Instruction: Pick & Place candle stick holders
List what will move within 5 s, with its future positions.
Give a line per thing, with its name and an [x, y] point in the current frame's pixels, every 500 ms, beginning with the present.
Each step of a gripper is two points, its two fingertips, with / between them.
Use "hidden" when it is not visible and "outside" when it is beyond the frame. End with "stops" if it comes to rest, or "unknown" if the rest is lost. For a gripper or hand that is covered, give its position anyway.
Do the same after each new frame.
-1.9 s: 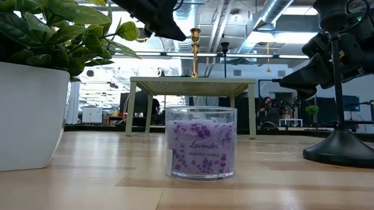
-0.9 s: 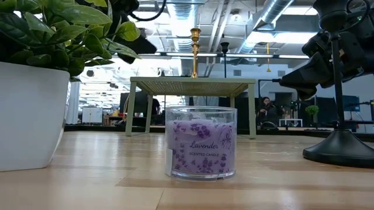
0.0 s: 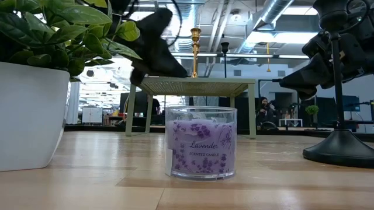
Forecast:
robot's left gripper: [188, 70]/[189, 69] [187, 91]/[187, 90] [214, 105]/[214, 105] [210, 103]/[211, 101] [205, 107]/[210, 103] [199, 111]/[205, 108] [201, 108]/[208, 104] [203, 110]/[211, 103] stops

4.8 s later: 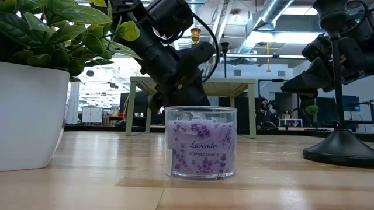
robot's left gripper: [205, 111]/[211, 106] [204, 111]/[212, 106] [205, 111]/[211, 106] [206, 115]/[210, 112] [208, 114]/[208, 114] [193, 85]/[193, 85] [183, 104]/[184, 104] [188, 106]/[192, 102] [190, 110]/[195, 106] [191, 118]/[195, 114] [196, 117]/[196, 117]

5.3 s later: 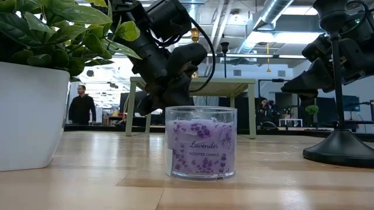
small blue candle in glass: hidden [187, 69] [174, 60] [162, 51] [164, 68] [166, 75] stops
robot's left gripper: [195, 115]/[195, 115] [183, 66]/[183, 66] [170, 37]/[170, 37] [157, 43]/[157, 43] [161, 65]/[161, 65] [162, 76]/[162, 76] [161, 75]/[163, 74] [164, 53]/[166, 52] [172, 15]/[172, 15] [167, 4]/[167, 3] [160, 6]/[160, 6]

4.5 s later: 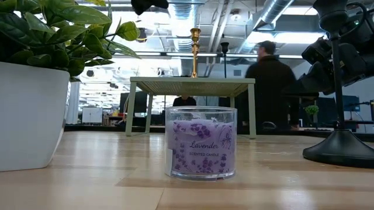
robot's left gripper: [167, 4]/[167, 3] [160, 6]/[160, 6] [157, 9]/[157, 9] [172, 4]/[172, 4] [189, 29]/[188, 29] [195, 14]/[195, 14] [175, 19]/[175, 19] [134, 38]/[133, 38] [129, 35]/[129, 35] stops
robot's right gripper: [284, 91]/[281, 94] [283, 90]/[281, 93] [283, 90]/[281, 93] [283, 89]/[281, 92] [283, 88]/[280, 90] [283, 88]/[281, 90] [308, 83]/[308, 84] [319, 92]/[319, 92] [337, 79]/[336, 79] [347, 82]/[327, 91] [336, 86]/[314, 95]

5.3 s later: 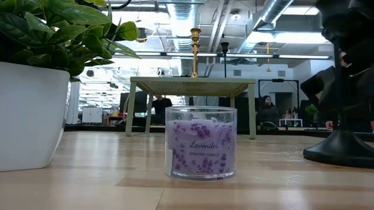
black candlestick holder: [340, 86] [340, 86] [333, 85] [313, 68] [276, 41] [242, 34] [231, 44] [225, 52] stops
robot's right gripper: [356, 94]/[321, 109] [345, 99]/[320, 108] [328, 106]/[326, 106] [303, 84]/[302, 84] [269, 53]/[269, 53] [238, 43]/[238, 43] [226, 47]/[226, 47] [220, 66]/[220, 66] [222, 67]/[223, 68] [236, 55]/[236, 58] [260, 56]/[259, 60]

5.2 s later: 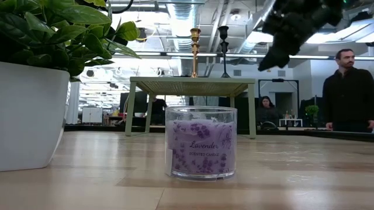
robot's left gripper: [128, 39]/[128, 38] [128, 39]/[128, 38] [128, 38]/[128, 38] [128, 38]/[128, 38] [129, 37]/[128, 37] [134, 37]/[134, 37] [155, 22]/[154, 21] [174, 22]/[174, 22] outside [139, 34]/[139, 34] [115, 37]/[115, 37]
robot's right gripper: [261, 66]/[259, 70] [262, 83]/[260, 87] [263, 86]/[261, 90] [264, 86]/[261, 90] [264, 86]/[261, 90] [263, 85]/[261, 89] [262, 83]/[260, 88] [263, 84]/[261, 89] [262, 79]/[260, 86] [265, 51]/[263, 54] [237, 49]/[237, 49]

